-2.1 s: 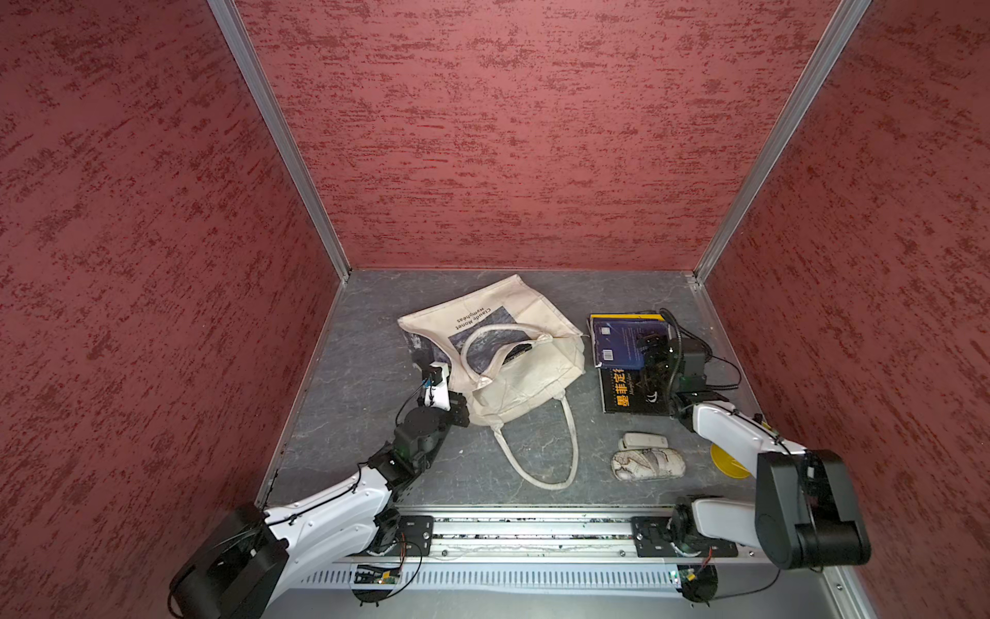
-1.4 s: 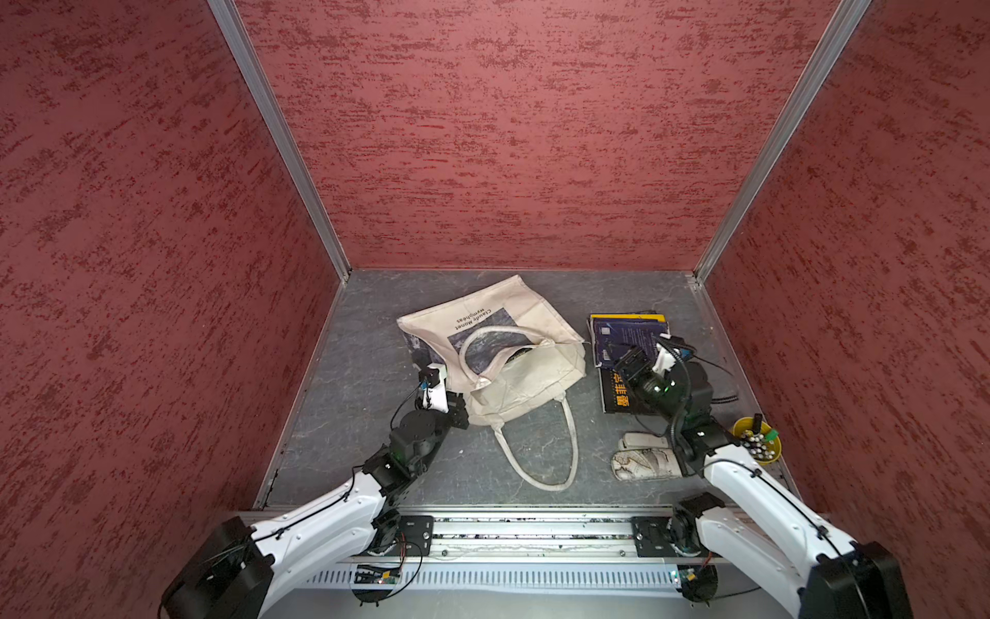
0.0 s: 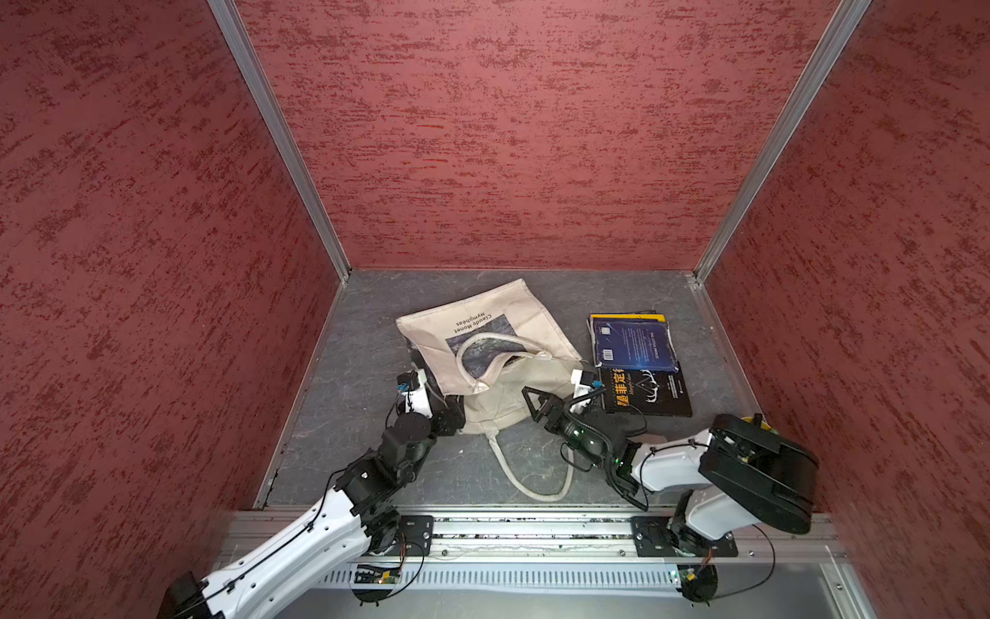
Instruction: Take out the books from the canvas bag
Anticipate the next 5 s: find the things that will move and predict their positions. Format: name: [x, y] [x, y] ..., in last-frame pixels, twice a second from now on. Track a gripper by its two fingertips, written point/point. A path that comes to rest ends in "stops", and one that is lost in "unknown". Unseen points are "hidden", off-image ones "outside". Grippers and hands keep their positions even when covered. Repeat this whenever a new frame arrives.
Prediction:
robot's left gripper: [431, 391]/[462, 389] [452, 383]/[498, 397] [481, 388]/[515, 420] [495, 377]/[522, 411] [498, 365]/[519, 387] [505, 354]/[506, 354] [492, 325]/[493, 325] [490, 332]/[491, 333] [485, 333]/[486, 333] stops
robot's right gripper: [523, 391]/[539, 398] [542, 390]/[559, 396] [565, 392]/[582, 400] [571, 390]/[588, 403] [586, 398]/[598, 413] [547, 393]/[567, 406] [496, 394]/[517, 402] [473, 386]/[490, 396] [482, 374]/[495, 385] [482, 368]/[489, 374] [472, 347]/[479, 354]

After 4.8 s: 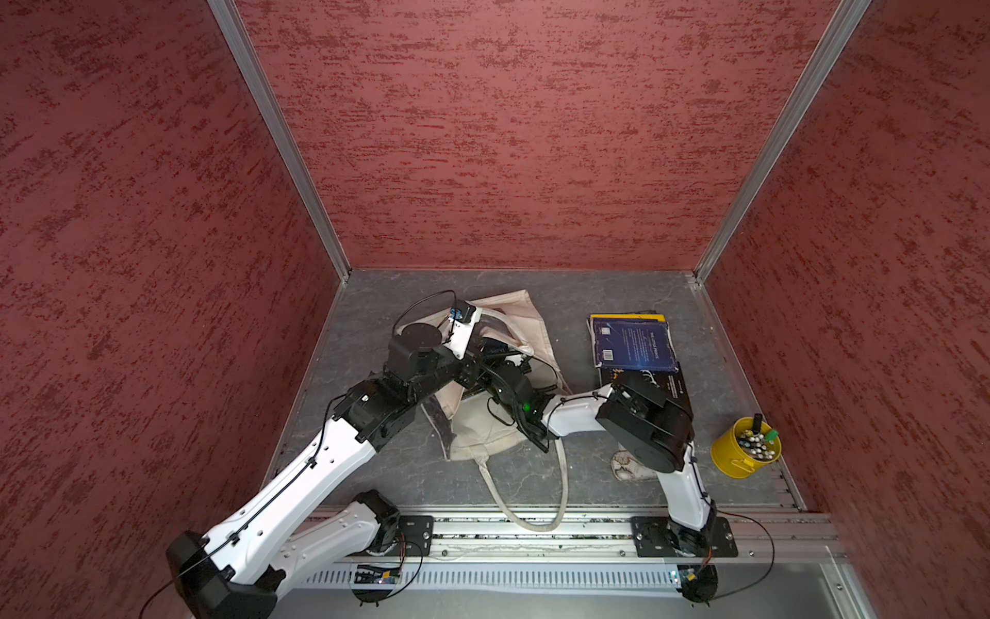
blue book with yellow label: [490, 364] [489, 364] [501, 370] [528, 381] [575, 380] [618, 377] [634, 384] stops
robot's right gripper: [474, 352]/[480, 357] [475, 349]/[479, 353] [496, 359]/[497, 360] [523, 387]/[525, 387] [577, 383]/[579, 383] [617, 370]/[618, 372] [636, 394]/[636, 396] [641, 395]/[641, 397] [639, 376]/[638, 392] [638, 369]/[638, 402] [632, 374]/[636, 408]

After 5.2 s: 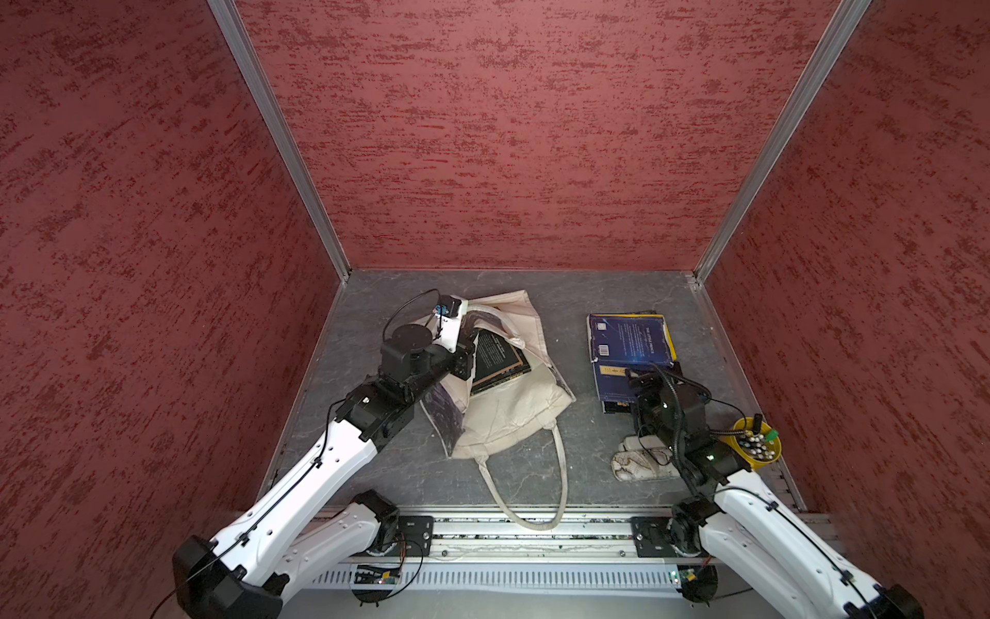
beige canvas tote bag: [497, 378] [497, 378] [497, 378] [497, 378] [497, 378] [497, 378] [497, 378] [495, 378] [487, 368] [480, 359] [474, 357]
robot's right gripper: [626, 370]/[631, 403] [634, 371]/[638, 404] [574, 382]/[586, 404] [518, 397]/[535, 412] [480, 403]/[500, 414] [469, 395]/[485, 405] [469, 367]/[481, 380] [473, 368]/[483, 382] [469, 357]/[479, 371] [468, 343]/[478, 354] [471, 337]/[481, 347]

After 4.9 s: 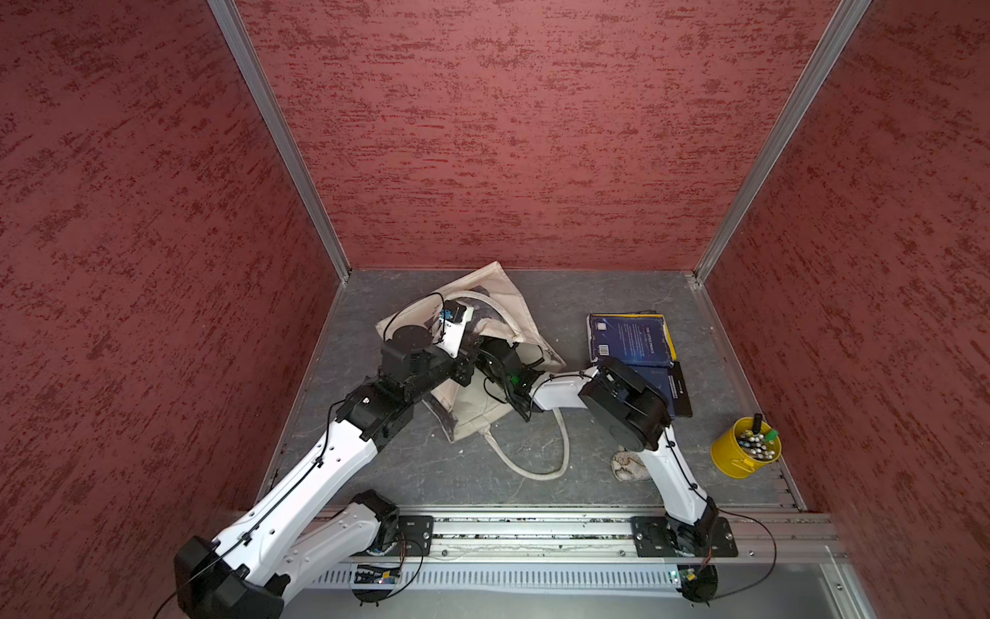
black book with white barcode: [475, 353] [483, 362] [484, 364] [482, 363] [482, 363] [492, 368] [498, 374] [499, 375] [496, 373] [490, 368] [506, 379]
robot's right gripper: [469, 336]/[480, 347] [483, 352]/[494, 363] [484, 373]/[493, 383] [482, 361]/[489, 370] [485, 360]/[487, 363] [504, 375]/[506, 377] [509, 390]/[512, 394] [504, 390]/[511, 399] [498, 390]/[503, 400] [500, 380]/[501, 382] [517, 397]/[519, 399]

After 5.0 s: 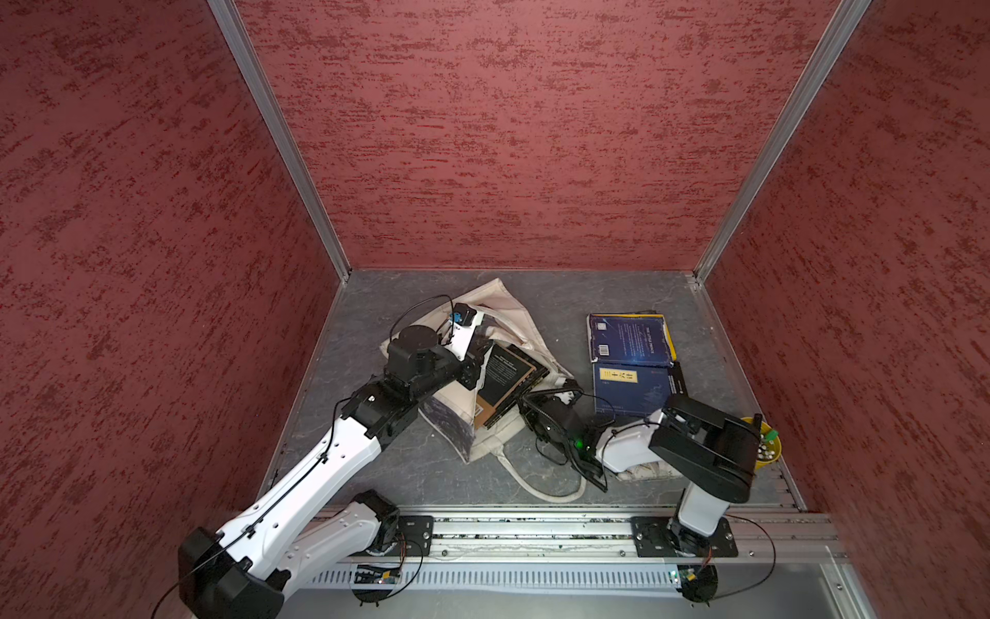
black book with white barcode: [506, 379] [503, 381] [500, 381] [500, 381] [501, 379] [505, 383] [512, 378] [574, 338] [638, 346] [641, 360] [636, 374]
robot's right gripper: [517, 397]/[519, 399] [513, 397]/[515, 400] [504, 397]/[512, 407] [503, 398]/[507, 403] [503, 387]/[505, 389] [504, 386]/[508, 388] [515, 381]/[518, 382] [573, 349]/[576, 350] [649, 365]/[651, 368] [628, 377]/[630, 380] [630, 385]/[631, 389]

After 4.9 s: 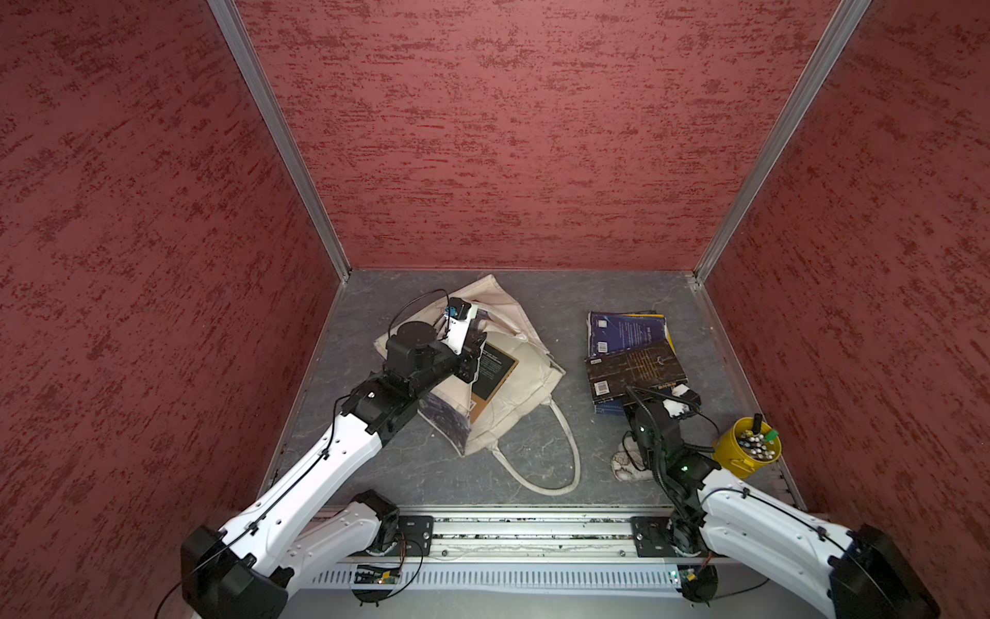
beige canvas tote bag: [473, 367] [473, 367] [473, 367] [473, 367] [473, 367] [473, 367] [473, 367] [477, 365] [482, 361] [489, 357] [487, 349]
robot's left gripper: [484, 334]/[485, 334] [484, 334]/[485, 335] [484, 334]/[485, 335] [484, 334]/[485, 335] [486, 335]/[486, 335] [487, 337]/[488, 338] [489, 339]/[490, 339] [492, 342]/[493, 342] [496, 345]/[497, 346] stops
robot's right gripper: [631, 383]/[632, 387] [636, 396]/[636, 400] [633, 379]/[636, 411] [626, 378]/[631, 413] [587, 367]/[599, 394] [504, 385]/[523, 401] [478, 397]/[499, 412] [471, 390]/[487, 406] [471, 378]/[483, 393] [478, 368]/[488, 386] [480, 359]/[487, 374]

